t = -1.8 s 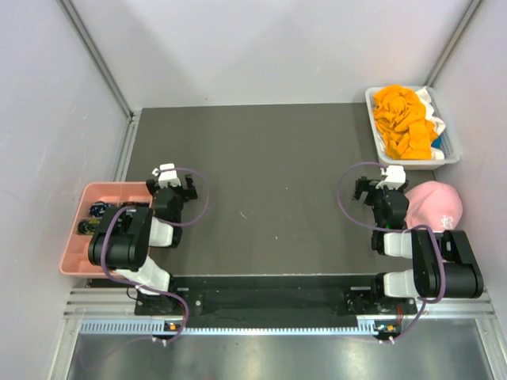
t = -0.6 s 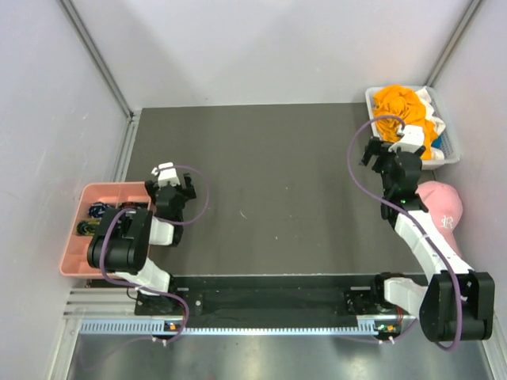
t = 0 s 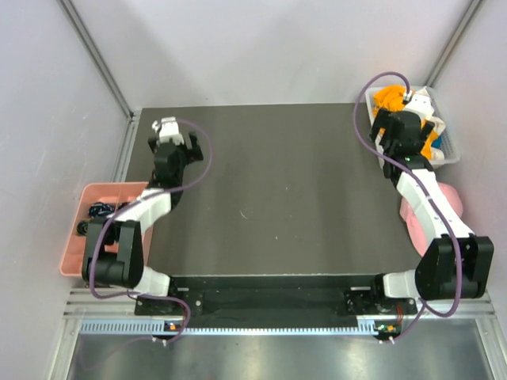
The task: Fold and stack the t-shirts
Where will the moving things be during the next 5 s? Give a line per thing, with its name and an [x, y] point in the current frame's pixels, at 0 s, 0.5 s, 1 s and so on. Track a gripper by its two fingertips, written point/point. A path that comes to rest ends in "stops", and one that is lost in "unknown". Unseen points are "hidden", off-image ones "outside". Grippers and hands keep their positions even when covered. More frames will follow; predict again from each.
orange t-shirt: [402, 123] [402, 123] [402, 123] [402, 123] [396, 118] [365, 119] [277, 150] [285, 175] [293, 185] [295, 189] [295, 190]
robot's left gripper: [171, 146]/[197, 143] [206, 159]/[231, 160] [226, 180]/[251, 183] [224, 183]/[250, 185] [224, 186]/[249, 188] [224, 188]/[249, 190] [217, 188]/[242, 188] [210, 190]/[236, 190] [220, 193]/[245, 195] [230, 183]/[255, 186] [241, 176]/[257, 179]
robot's right gripper: [380, 129]/[409, 138] [393, 111]/[422, 120] [401, 118]/[426, 126] [406, 131]/[406, 131] [415, 108]/[415, 108] [354, 61]/[354, 61] [285, 92]/[285, 92] [314, 143]/[314, 143] [332, 155]/[332, 155] [335, 166]/[335, 166] [336, 168]/[336, 168]

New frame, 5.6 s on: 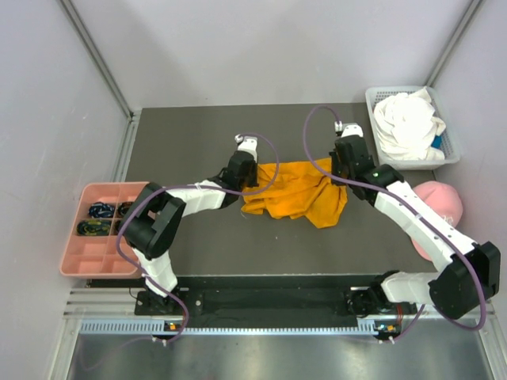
robot's left gripper: [253, 173]/[256, 174] [251, 167]/[251, 167] [248, 146]/[248, 146] [240, 196]/[244, 196] [224, 178]/[250, 177] [230, 191]/[250, 189] [232, 199]/[248, 196] [239, 198]/[250, 196] [240, 196]/[248, 194] [244, 196]/[245, 196] [228, 193]/[250, 187]
robot's right gripper: [337, 173]/[337, 173] [338, 179]/[338, 179] [338, 188]/[338, 188] [338, 190]/[338, 190] [338, 193]/[338, 193] [337, 193]/[337, 193] [336, 195]/[336, 195] [336, 195]/[336, 195] [336, 196]/[336, 196] [336, 198]/[336, 198] [335, 200]/[335, 200]

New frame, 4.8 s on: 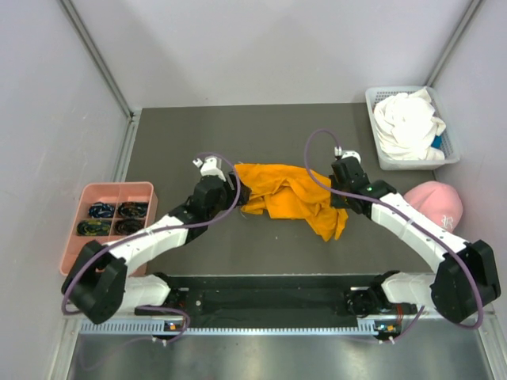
robot's left gripper: [233, 193]/[250, 190] [229, 198]/[245, 190] [240, 200]/[247, 195] [234, 201]/[241, 194] [234, 198]/[240, 190] [237, 199]/[242, 192] [240, 198]/[244, 191] [242, 198]/[246, 192] [246, 197]/[247, 196] [244, 187]/[244, 187] [228, 153]/[228, 153]

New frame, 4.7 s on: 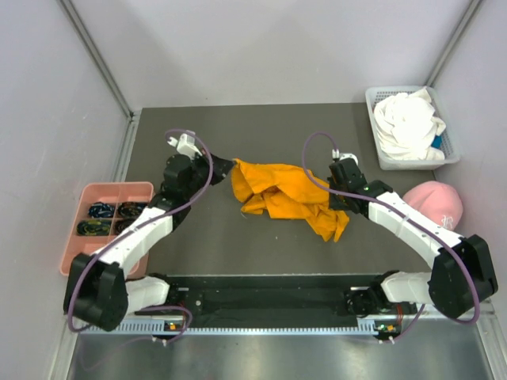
orange t-shirt: [291, 195] [291, 190] [281, 189] [273, 187] [270, 187] [268, 187] stops
robot's left gripper: [235, 163]/[235, 163] [227, 153]/[227, 153] [213, 133]/[213, 133] [199, 136]/[199, 136] [193, 139]/[193, 139] [190, 142]/[190, 142] [189, 142]/[189, 142] [189, 144]/[189, 144] stops
robot's right gripper: [334, 203]/[334, 203] [341, 191]/[341, 191] [334, 184]/[361, 186] [339, 203]/[367, 211] [345, 204]/[356, 211] [340, 205]/[351, 211] [341, 207]/[353, 211] [333, 200]/[343, 205] [338, 209]/[347, 211] [336, 197]/[347, 198] [333, 199]/[342, 199]

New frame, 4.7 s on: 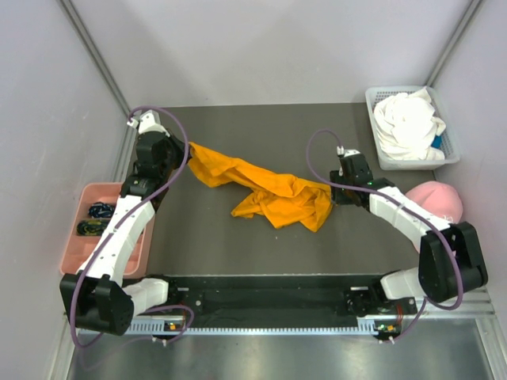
orange t-shirt: [265, 188] [265, 188] [265, 188] [264, 188] [265, 182] [256, 165] [249, 178] [242, 191] [249, 200] [261, 198] [265, 137]
robot's left gripper: [188, 146]/[188, 146] [187, 146]/[187, 146] [186, 146]/[186, 146] [184, 147]/[184, 147] [180, 144]/[180, 144] [167, 120]/[167, 120] [135, 108]/[135, 108] [114, 105]/[114, 105] [147, 130]/[147, 130] [170, 111]/[170, 111] [194, 48]/[194, 48]
robot's right gripper: [333, 198]/[344, 197] [332, 200]/[340, 199] [330, 202]/[336, 202] [332, 202]/[332, 202] [341, 175]/[341, 175] [368, 121]/[368, 121] [406, 124]/[406, 124] [398, 139]/[398, 139] [384, 173]/[384, 173] [368, 153]/[368, 153] [344, 80]/[344, 80]

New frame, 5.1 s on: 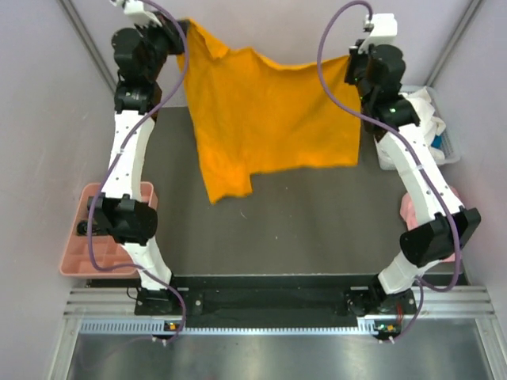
orange t-shirt: [265, 113] [259, 123] [258, 170] [259, 188] [260, 195] stops
robot's left gripper: [185, 21]/[185, 21] [158, 105]/[158, 105] [177, 201]/[177, 201] [176, 208]/[181, 206] [155, 187]/[178, 178] [164, 167]/[187, 157] [174, 160]/[196, 151] [179, 160]/[201, 151] stops
robot's right gripper: [352, 58]/[352, 58] [361, 140]/[361, 140] [352, 195]/[352, 195] [349, 205]/[354, 206] [343, 199]/[366, 206] [336, 179]/[359, 186] [341, 145]/[361, 153] [334, 152]/[353, 157] [335, 151]/[352, 156] [337, 147]/[345, 149] [334, 149]/[345, 152]

